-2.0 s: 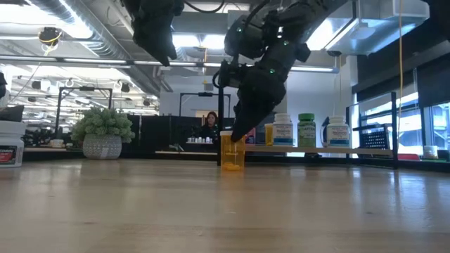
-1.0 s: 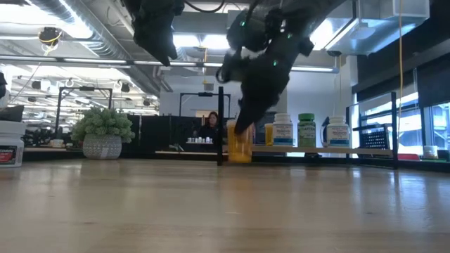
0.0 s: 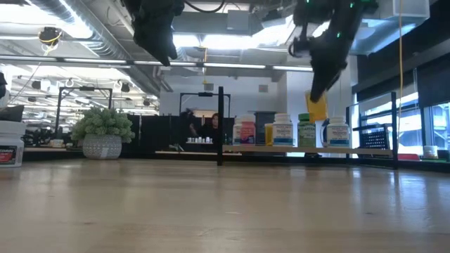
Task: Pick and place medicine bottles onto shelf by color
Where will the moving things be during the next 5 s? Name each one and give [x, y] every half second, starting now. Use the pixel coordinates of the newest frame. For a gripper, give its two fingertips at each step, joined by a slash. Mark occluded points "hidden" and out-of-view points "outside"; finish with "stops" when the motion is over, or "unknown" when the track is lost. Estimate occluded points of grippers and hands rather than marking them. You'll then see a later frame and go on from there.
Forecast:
amber pill bottle: [316, 105] [312, 121] [313, 124] [313, 128] [315, 134] stops
robot's left gripper: [170, 65]/[176, 59] [170, 65]/[176, 59] [170, 65]/[176, 59] [170, 65]/[176, 59] [170, 65]/[176, 59] [170, 64]/[176, 57] [123, 51]/[127, 34] [50, 51]/[65, 44] [29, 72]/[35, 70] outside [1, 125]/[2, 135]
robot's right gripper: [312, 99]/[314, 101] [306, 117]/[310, 117] [308, 120]/[313, 120] [307, 120]/[313, 120] [308, 121]/[314, 120] [304, 116]/[309, 115] [290, 65]/[292, 69] [285, 12]/[278, 21] [286, 12]/[278, 21] [285, 11]/[277, 19] [280, 2]/[274, 11]

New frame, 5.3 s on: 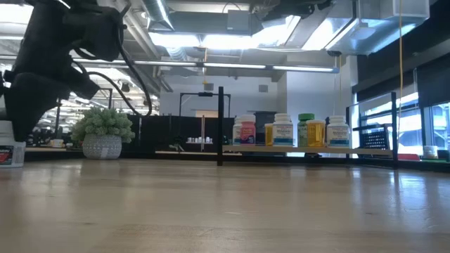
white bottle with red and black label: [9, 144] [22, 135] [55, 113] [156, 66] [232, 66] [244, 96] [249, 110] [252, 117] [250, 125] [249, 127] [257, 117]
robot's left gripper: [1, 130]/[4, 139] [1, 133]/[2, 138] [49, 109]/[54, 108] [154, 57]/[161, 48] [230, 63]/[237, 57] [240, 98]/[247, 95] [244, 106]/[251, 105] [248, 115]/[254, 115] [246, 116]/[253, 117] [246, 122]/[253, 123] [256, 109]/[261, 107]
robot's right gripper: [280, 2]/[274, 11] [280, 2]/[274, 11] outside/[284, 6] [304, 1]/[294, 13] outside/[308, 10] [323, 1]/[312, 15] [323, 1]/[311, 15] [323, 0]/[311, 15] [323, 0]/[311, 15] [323, 0]/[311, 15] outside/[316, 11]

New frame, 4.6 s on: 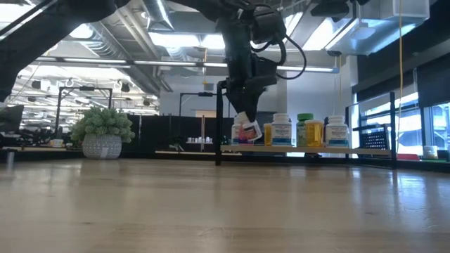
white bottle with red and black label: [249, 126] [259, 115] [245, 138] [244, 144] [243, 147] [243, 147] [243, 147] [246, 146] [243, 151] stops
robot's left gripper: [247, 121]/[253, 122] [255, 110]/[260, 109] [242, 132]/[247, 132] [239, 141]/[244, 141] [240, 141]/[245, 141] [240, 141]/[245, 141] [239, 141]/[245, 141] [242, 141]/[248, 140] [241, 141]/[249, 140] [241, 135]/[250, 133] [232, 106]/[238, 107]
robot's right gripper: [323, 0]/[311, 15] outside/[318, 8] outside outside outside/[341, 10] stops

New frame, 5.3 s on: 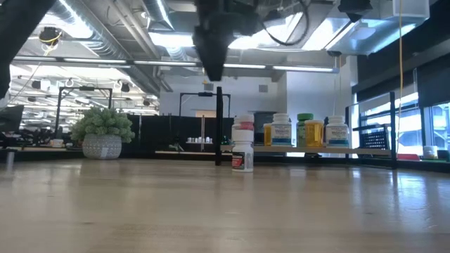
robot's left gripper: [214, 81]/[219, 82] [162, 76]/[168, 75] [142, 84]/[145, 83] stops
robot's right gripper: outside/[339, 9] outside/[339, 9] outside/[339, 9] outside [294, 38]/[285, 51] [268, 72]/[263, 82] [256, 101]/[250, 106] [250, 130]/[244, 132] [252, 130]/[244, 132] [247, 137]/[240, 138] [246, 135]/[240, 137]

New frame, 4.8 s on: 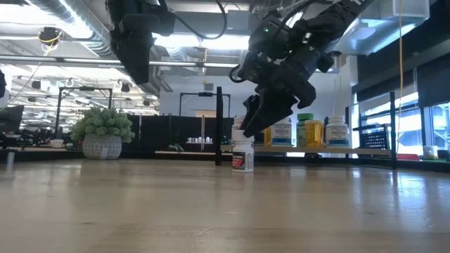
white bottle with red and black label: [243, 151] [243, 151] [242, 150] [238, 126] [243, 123] [252, 129] [256, 131] stops
robot's right gripper: [246, 135]/[240, 137] [246, 135]/[240, 137] [244, 134]/[239, 136] [241, 112]/[237, 115] [244, 109]/[244, 111] [250, 116]/[251, 117] [254, 120]/[255, 121] [255, 122]/[256, 122] stops

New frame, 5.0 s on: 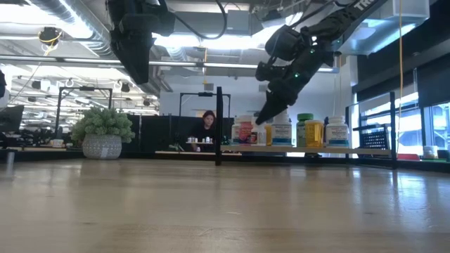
robot's left gripper: [142, 84]/[146, 83] [142, 84]/[146, 83] [142, 84]/[146, 83] [143, 84]/[145, 83] [131, 55]/[131, 55] [105, 9]/[105, 9] outside outside outside [101, 28]/[100, 28] [103, 53]/[102, 53]
robot's right gripper: [257, 124]/[258, 124] [257, 113]/[258, 114] [254, 87]/[255, 89] [278, 38]/[278, 40] [321, 16]/[321, 16] outside [366, 0]/[366, 0] [368, 4]/[368, 4] [351, 36]/[351, 36] [359, 40]/[359, 41] [365, 41]/[365, 41]

